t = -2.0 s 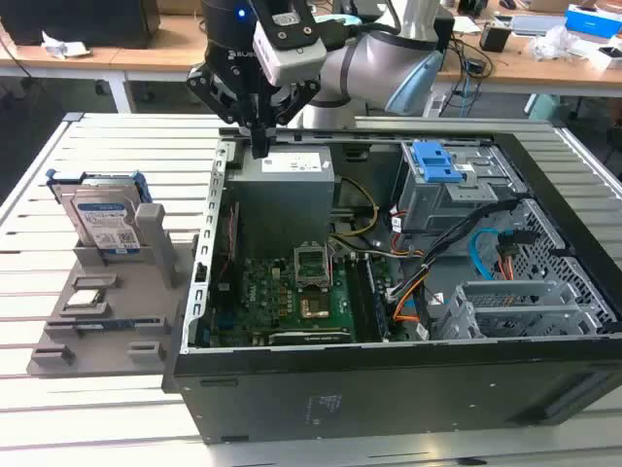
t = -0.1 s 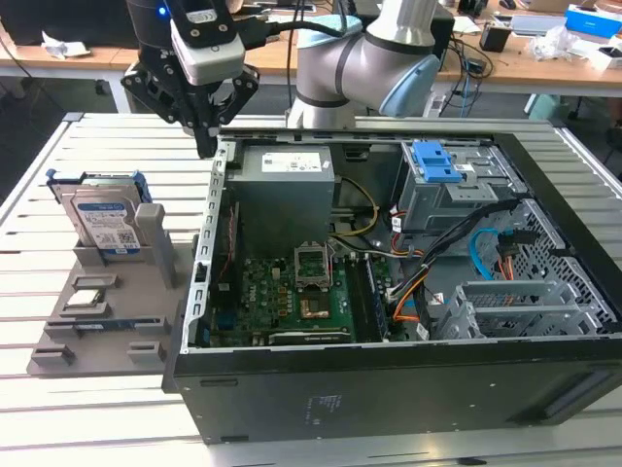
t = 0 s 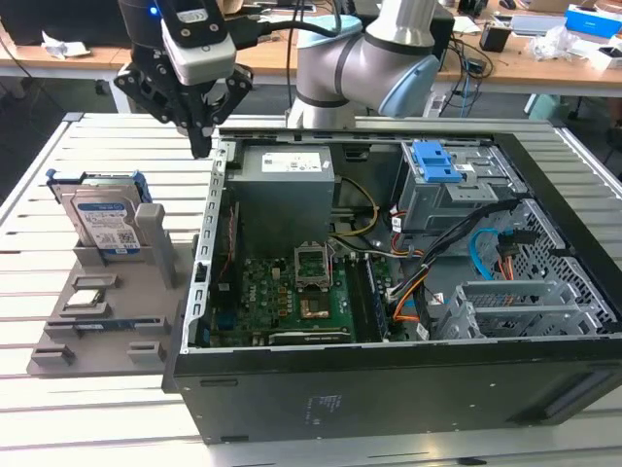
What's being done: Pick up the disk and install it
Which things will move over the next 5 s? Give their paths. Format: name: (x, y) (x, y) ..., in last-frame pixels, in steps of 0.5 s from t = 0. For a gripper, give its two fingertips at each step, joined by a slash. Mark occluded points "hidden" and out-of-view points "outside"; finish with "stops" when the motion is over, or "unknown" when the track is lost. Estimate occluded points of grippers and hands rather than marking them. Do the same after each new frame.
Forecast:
black two-finger gripper: (197, 157)/(205, 156) (188, 157)/(195, 156) (178, 157)/(186, 156) (168, 157)/(176, 156) (159, 157)/(167, 156) (149, 157)/(157, 156) (140, 157)/(148, 156) (125, 157)/(133, 156) (111, 157)/(119, 156) (99, 157)/(107, 156) (88, 157)/(95, 156)

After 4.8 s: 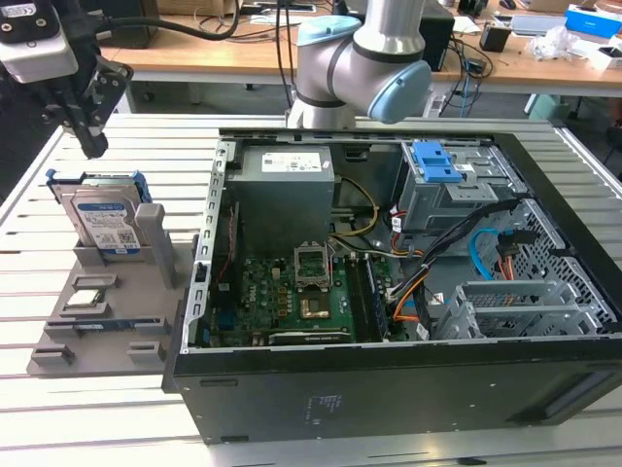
black two-finger gripper: (92, 157)/(100, 156) (81, 157)/(89, 156) (70, 157)/(78, 156) (61, 157)/(69, 155) (51, 157)/(59, 155) (41, 157)/(49, 155) (31, 157)/(39, 155) (23, 157)/(31, 155) (19, 157)/(27, 155) stops

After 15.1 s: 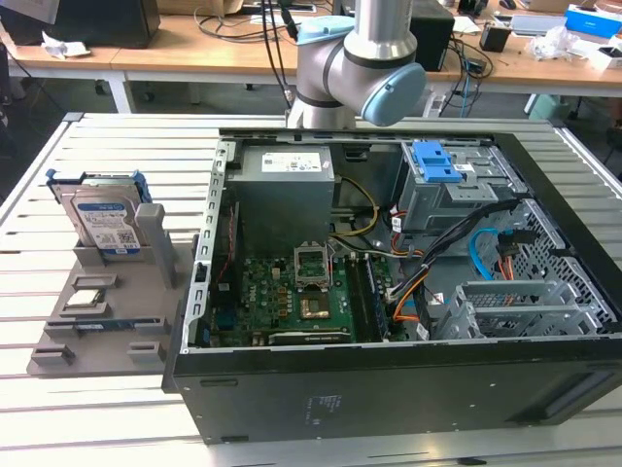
black two-finger gripper: (8, 156)/(13, 150) (5, 159)/(16, 145) (2, 161)/(19, 138) (0, 162)/(22, 132) (2, 162)/(26, 132) (4, 162)/(29, 131) (10, 164)/(35, 133) (17, 165)/(42, 134) (24, 166)/(49, 136) (29, 170)/(53, 140) (33, 175)/(57, 145)

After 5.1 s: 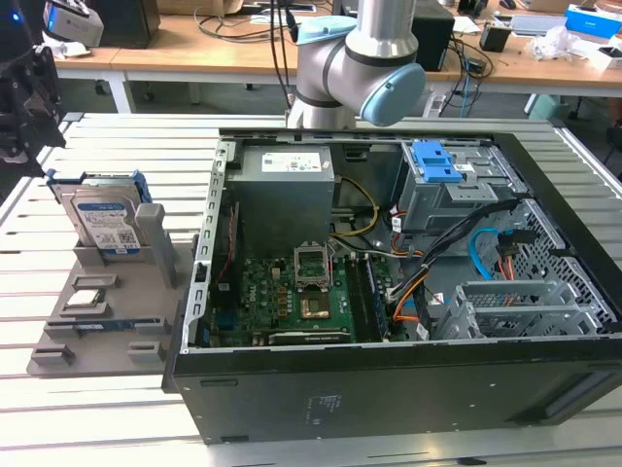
black two-finger gripper: (34, 176)/(58, 146) (48, 182)/(69, 151) (57, 186)/(77, 155) (62, 191)/(82, 160) (69, 197)/(87, 168) (76, 203)/(93, 176) (80, 207)/(96, 181) (83, 211)/(98, 186) (87, 215)/(100, 191) (91, 219)/(103, 196) (95, 217)/(102, 201)

